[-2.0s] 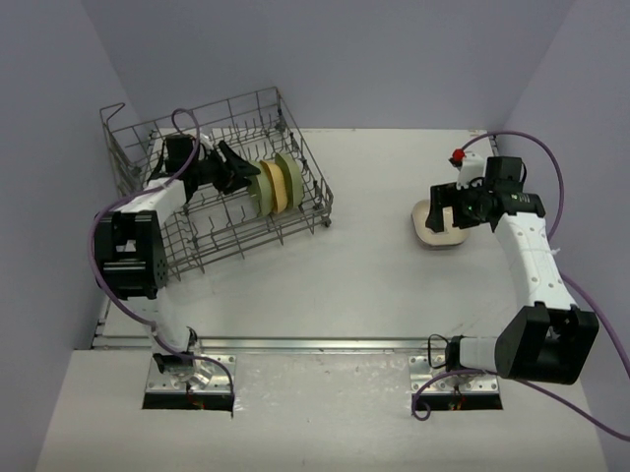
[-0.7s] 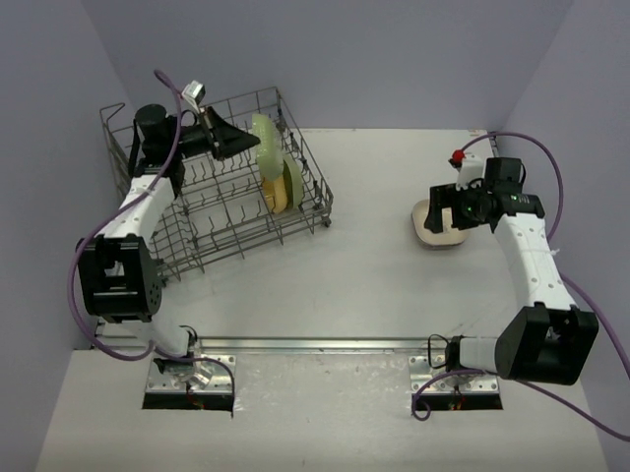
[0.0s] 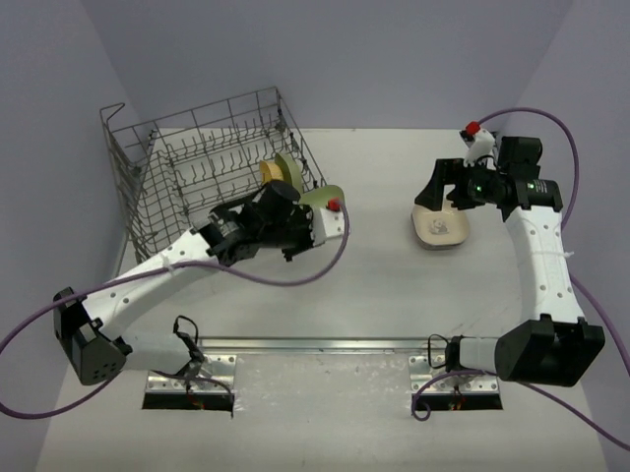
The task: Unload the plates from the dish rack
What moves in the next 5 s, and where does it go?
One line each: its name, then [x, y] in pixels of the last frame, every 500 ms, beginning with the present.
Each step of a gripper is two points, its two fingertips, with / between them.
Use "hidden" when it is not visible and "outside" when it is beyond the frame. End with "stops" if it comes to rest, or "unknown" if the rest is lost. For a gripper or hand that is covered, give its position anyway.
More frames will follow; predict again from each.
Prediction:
green square plate: [320, 202] [327, 250] [335, 262] [346, 253] [419, 230] [444, 216] [441, 220] stops
robot's left gripper: [318, 242]/[318, 242] [310, 275]/[310, 275] [313, 284]/[313, 284] [325, 267]/[303, 291] [304, 163]/[321, 206] [254, 160]/[287, 179] [261, 174]/[292, 189] [244, 166]/[268, 167] [260, 181]/[271, 179] [270, 183]/[279, 183] [280, 186]/[283, 186]
robot's right gripper: [417, 199]/[445, 196] [372, 237]/[391, 221] [355, 252]/[364, 242] [360, 240]/[360, 240] [452, 227]/[452, 227] [467, 219]/[467, 219] [460, 219]/[470, 220] [455, 186]/[483, 182] [439, 193]/[468, 189] [435, 202]/[464, 198] [433, 203]/[461, 200]

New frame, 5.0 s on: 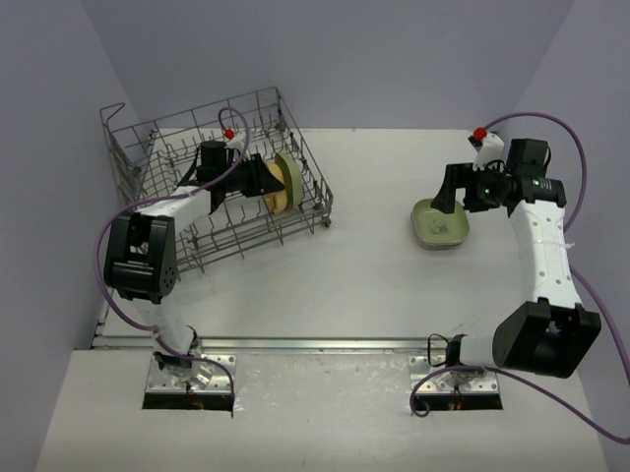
yellow square plate: [274, 187] [275, 182] [274, 160] [313, 190] [327, 259] [335, 283] [338, 283] [345, 280] [391, 245] [434, 217] [441, 215]
robot's left gripper: [280, 186]/[283, 186] [282, 180]/[282, 180] [273, 164]/[273, 164] [314, 199]/[314, 199] [320, 303]/[320, 303] [319, 304]/[319, 304] [323, 308]/[323, 308] [326, 301]/[322, 306] [334, 205]/[338, 247] [264, 156]/[296, 173] [259, 166]/[290, 177]
robot's right gripper: [433, 203]/[461, 200] [430, 205]/[458, 203] [430, 201]/[459, 198] [433, 184]/[462, 180] [394, 228]/[419, 216] [371, 267]/[391, 251] [352, 265]/[365, 253] [360, 266]/[360, 266] [411, 232]/[411, 232] [463, 209]/[463, 209] [460, 209]/[461, 209]

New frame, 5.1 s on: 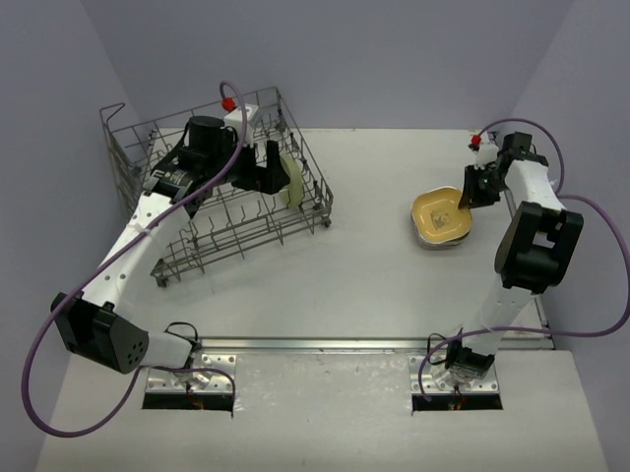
green square plate: [289, 180] [289, 180] [289, 180] [289, 180] [290, 174] [292, 159] [343, 198] [331, 272] [337, 288] [347, 279] [360, 273]
robot's left gripper: [257, 169]/[288, 179] [266, 170]/[292, 173] [283, 180]/[297, 179] [294, 181]/[301, 181] [298, 171]/[298, 171] [294, 153]/[294, 153] [342, 252]/[342, 252] [301, 317]/[301, 317] [312, 310]/[312, 310] [327, 303]/[327, 303] [342, 278]/[319, 307]
robot's right gripper: [459, 206]/[465, 206] [458, 180]/[490, 178] [437, 205]/[469, 200] [429, 206]/[459, 202] [426, 207]/[456, 202] [424, 205]/[454, 201] [419, 204]/[446, 200] [389, 244]/[410, 229] [370, 275]/[387, 265] [368, 269]/[372, 267] [377, 260]/[377, 260]

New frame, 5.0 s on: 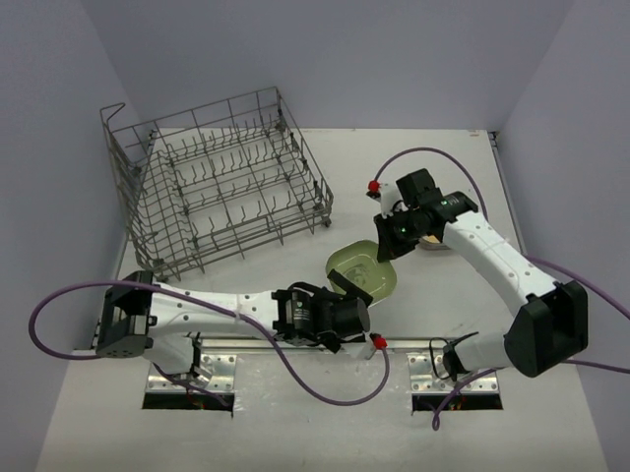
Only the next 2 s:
green square plate: [361, 272] [437, 219] [445, 206] [442, 216] [441, 218]
robot's left gripper: [341, 276]/[319, 306] [333, 208]/[338, 252] [321, 197]/[335, 239] [309, 189]/[329, 227] [242, 168]/[277, 183]
robot's right gripper: [379, 259]/[379, 259] [461, 210]/[461, 210] [465, 200]/[465, 200] [452, 208]/[473, 207] [443, 180]/[475, 175]

